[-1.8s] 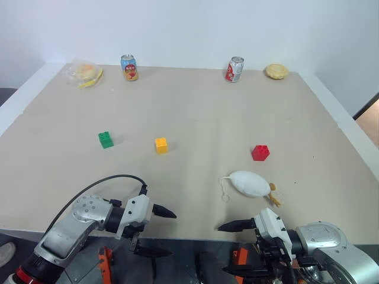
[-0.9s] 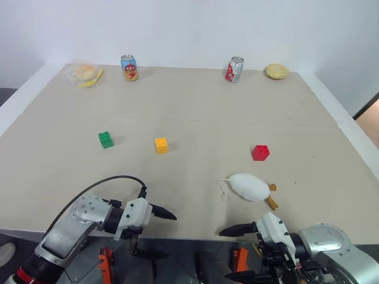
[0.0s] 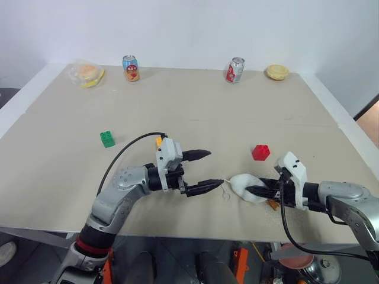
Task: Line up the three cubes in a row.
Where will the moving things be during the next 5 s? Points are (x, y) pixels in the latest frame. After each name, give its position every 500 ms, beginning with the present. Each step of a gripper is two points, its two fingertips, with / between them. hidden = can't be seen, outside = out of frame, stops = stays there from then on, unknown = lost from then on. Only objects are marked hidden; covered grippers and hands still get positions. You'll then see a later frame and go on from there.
white plush duck: (250, 189) (310, 173) (358, 162) (358, 170) stops
red cube: (261, 153) (261, 153) (261, 153) (261, 153) (261, 153) (263, 152) (260, 148) (239, 162) (222, 181) (221, 186) (221, 187)
left gripper: (211, 153)/(224, 181) (239, 138)/(255, 167) (263, 128)/(279, 157) (249, 131)/(264, 160) (223, 130)/(237, 155) (217, 129)/(232, 154) (216, 132)/(230, 157) (200, 146)/(208, 173) (184, 164)/(188, 194) (180, 164)/(185, 194) (138, 141)/(150, 162)
right gripper: (252, 178)/(245, 188) (312, 163)/(302, 170) (360, 151)/(348, 155) (348, 143)/(327, 145) (306, 132)/(278, 134) (268, 143)/(248, 146) (262, 142)/(245, 144) (232, 158)/(225, 166) (209, 178)/(210, 190) (206, 177)/(210, 198) (195, 144)/(194, 171)

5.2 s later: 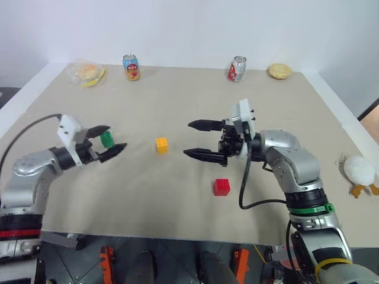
green cube: (106, 140) (106, 140) (106, 140) hidden hidden hidden (181, 177) (187, 185) stops
left gripper: (110, 127)/(127, 144) (107, 129)/(114, 135) (105, 130)/(111, 133) (105, 132)/(113, 134) (105, 134)/(115, 135) (145, 152)/(152, 160) (185, 171)/(189, 186) (190, 178)/(194, 193) (191, 179)/(192, 196) (183, 166)/(186, 188) (173, 153)/(178, 174)
right gripper: (188, 125)/(183, 151) (185, 118)/(177, 143) (184, 114)/(175, 140) (186, 114)/(177, 139) (187, 112)/(178, 137) (202, 131)/(197, 158) (217, 150)/(216, 179) (223, 150)/(219, 180) (223, 149)/(219, 179) (224, 145)/(219, 175) (225, 140)/(219, 171)

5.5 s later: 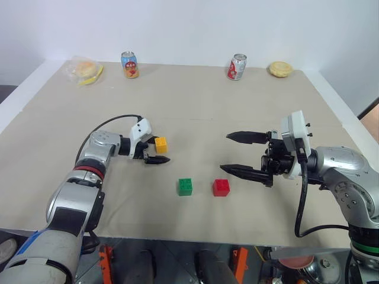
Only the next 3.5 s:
yellow cube: (161, 146) (155, 152) (151, 171) (158, 184) (154, 185) (145, 186) stops
left gripper: (163, 140)/(171, 159) (157, 147)/(162, 162) (154, 165)/(157, 179) (162, 178)/(163, 193) (158, 178)/(159, 194) (150, 179)/(151, 197) (155, 169)/(152, 190) (158, 123)/(165, 143)
right gripper: (226, 136)/(220, 166) (224, 142)/(220, 173) (223, 149)/(220, 181) (221, 150)/(218, 182) (220, 150)/(218, 183) (220, 151)/(218, 183) (222, 149)/(219, 180) (230, 140)/(222, 167)

